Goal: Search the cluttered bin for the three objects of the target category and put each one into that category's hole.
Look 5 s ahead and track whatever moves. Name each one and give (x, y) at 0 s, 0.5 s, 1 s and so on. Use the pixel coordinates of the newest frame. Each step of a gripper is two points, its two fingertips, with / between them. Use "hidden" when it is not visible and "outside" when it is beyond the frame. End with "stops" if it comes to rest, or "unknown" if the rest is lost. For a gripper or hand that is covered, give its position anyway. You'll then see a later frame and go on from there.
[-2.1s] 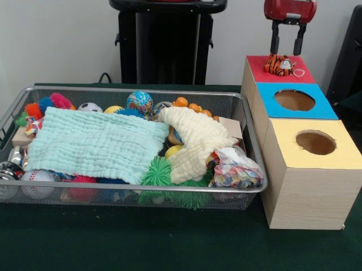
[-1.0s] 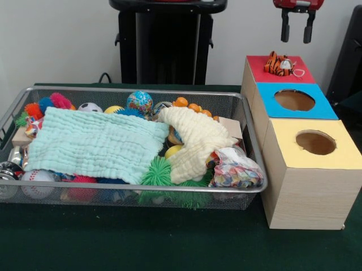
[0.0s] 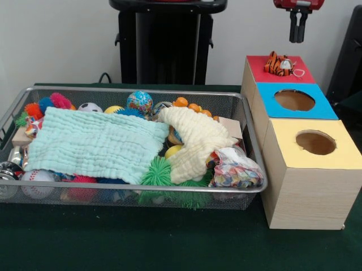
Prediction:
gripper: (294, 41)/(294, 41) (291, 41)/(291, 41) (280, 44)/(280, 44) (274, 48)/(274, 48) (273, 50)/(273, 50) (273, 50)/(273, 50) (274, 49)/(274, 49) (278, 48)/(278, 48) (274, 52)/(274, 52) (272, 56)/(272, 56) (271, 57)/(271, 57)

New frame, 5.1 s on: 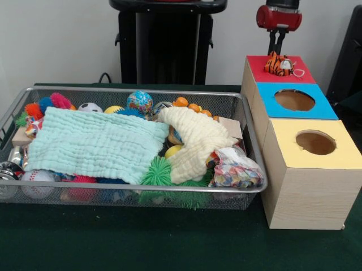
gripper: (271, 57)/(271, 57) (279, 53)/(279, 53) (287, 46)/(287, 46) (287, 46)/(287, 46) (277, 53)/(277, 53) (269, 58)/(269, 58) (268, 59)/(268, 59) (278, 53)/(278, 53) (284, 48)/(284, 48) (282, 49)/(282, 49) (285, 51)/(285, 51)

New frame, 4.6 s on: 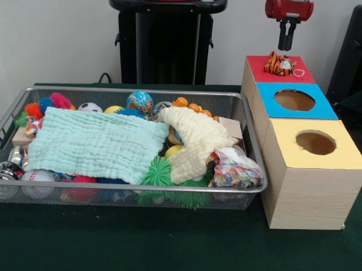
gripper: (282, 49)/(282, 49) (286, 52)/(286, 52) (285, 56)/(285, 56) (285, 56)/(285, 56) (284, 56)/(284, 56) (284, 54)/(284, 54) (287, 50)/(287, 50) (286, 49)/(286, 49) (282, 49)/(282, 49) (282, 50)/(282, 50) (281, 53)/(281, 53)

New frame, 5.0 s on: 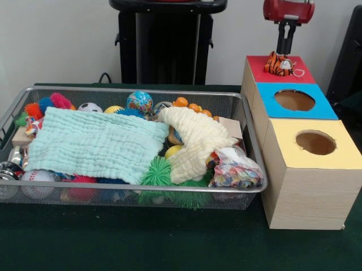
gripper: (281, 52)/(281, 52) (275, 58)/(275, 58) (276, 58)/(276, 58) (283, 51)/(283, 51) (287, 44)/(287, 44) (282, 48)/(282, 48) (280, 55)/(280, 55) (280, 62)/(280, 62) (283, 66)/(283, 66) (277, 81)/(277, 81) (283, 75)/(283, 75)

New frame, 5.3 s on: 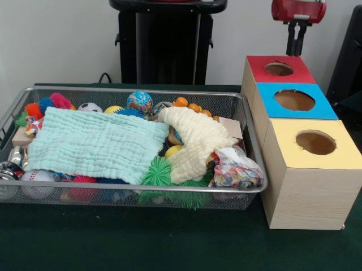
gripper: (291, 54)/(291, 54) (286, 48)/(286, 48) (250, 66)/(250, 66) (237, 78)/(237, 78) (249, 81)/(237, 82) (258, 79)/(239, 81) (258, 72)/(237, 74) (261, 74)/(239, 76) (253, 81)/(230, 83) (229, 94)/(204, 96) (231, 116)/(209, 118)

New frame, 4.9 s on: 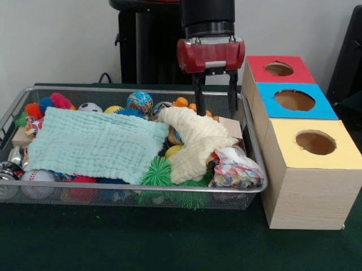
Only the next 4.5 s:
cream muslin cloth: (197, 141) (197, 141) (197, 141) (197, 141) (197, 141) (197, 141) (197, 141) (196, 140) (193, 138) (189, 135)
gripper: (225, 109)/(202, 112) (247, 127)/(228, 131) (231, 131)/(212, 135) (207, 129)/(185, 132) (237, 128)/(218, 132) (240, 130)/(222, 134) (217, 127)/(199, 130) (208, 124)/(190, 126) (205, 124)/(189, 126) (200, 129)/(184, 132)

